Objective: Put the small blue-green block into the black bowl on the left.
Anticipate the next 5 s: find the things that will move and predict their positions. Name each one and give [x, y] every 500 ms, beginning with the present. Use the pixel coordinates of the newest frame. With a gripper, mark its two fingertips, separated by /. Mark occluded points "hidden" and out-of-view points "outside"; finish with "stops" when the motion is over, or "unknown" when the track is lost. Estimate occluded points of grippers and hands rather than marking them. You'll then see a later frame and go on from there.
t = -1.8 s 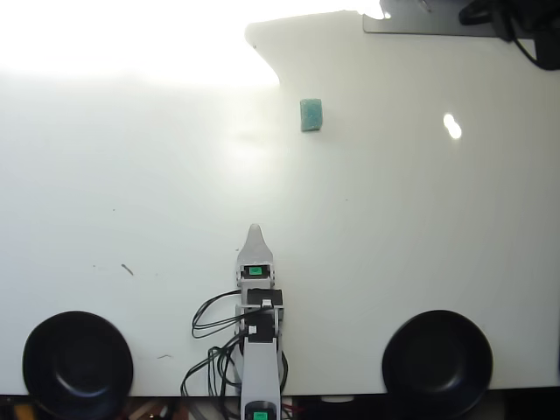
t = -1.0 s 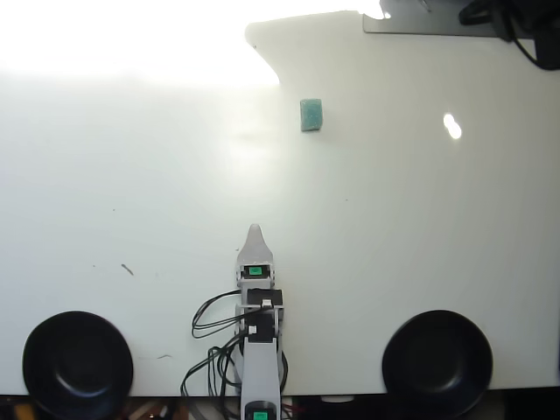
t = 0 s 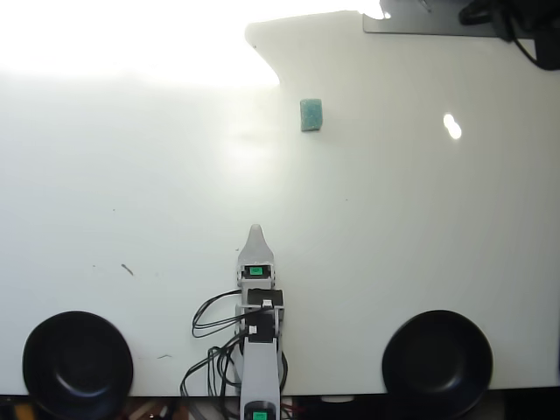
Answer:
small blue-green block: [312, 115] [312, 115] [312, 115] [312, 115] [312, 115] [312, 115] [312, 114] [328, 113] [289, 107] [236, 122] [164, 177]
gripper: [260, 219]/[256, 249] [243, 200]/[256, 228] [242, 150]/[269, 174] [270, 113]/[301, 138] [277, 105]/[311, 126] [289, 86]/[321, 106] [298, 88]/[325, 107] [318, 97]/[331, 106] [281, 85]/[295, 93] [218, 99]/[234, 104] [134, 162]/[151, 159]

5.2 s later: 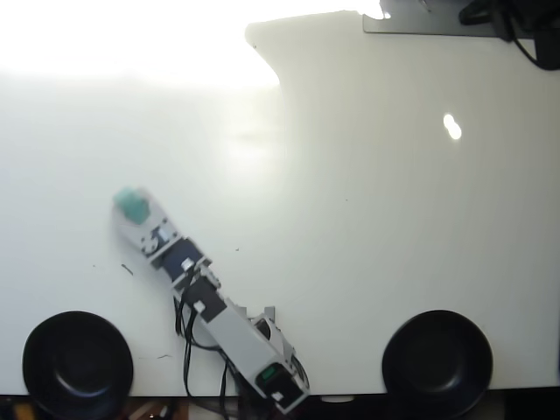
small blue-green block: [132, 206] [104, 262] [84, 324] [70, 359] [64, 374] [72, 370] [100, 357] [103, 364] stops
gripper: [106, 197]/[122, 191] [77, 261]/[91, 250] [58, 331]/[67, 315] [56, 377]/[62, 360] [41, 388]/[46, 370] [42, 391]/[49, 370] [41, 393]/[51, 362] [52, 319]/[71, 297] [101, 240]/[124, 230] [189, 189]/[202, 196] [230, 187]/[236, 199]

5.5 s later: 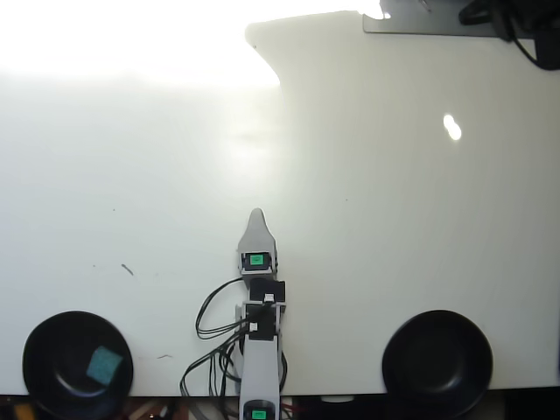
gripper: [260, 201]/[261, 218] [258, 205]/[258, 228] [244, 208]/[246, 233] [243, 211]/[246, 239] [243, 211]/[246, 239] [250, 214]/[251, 242] [257, 214]/[255, 243] stops

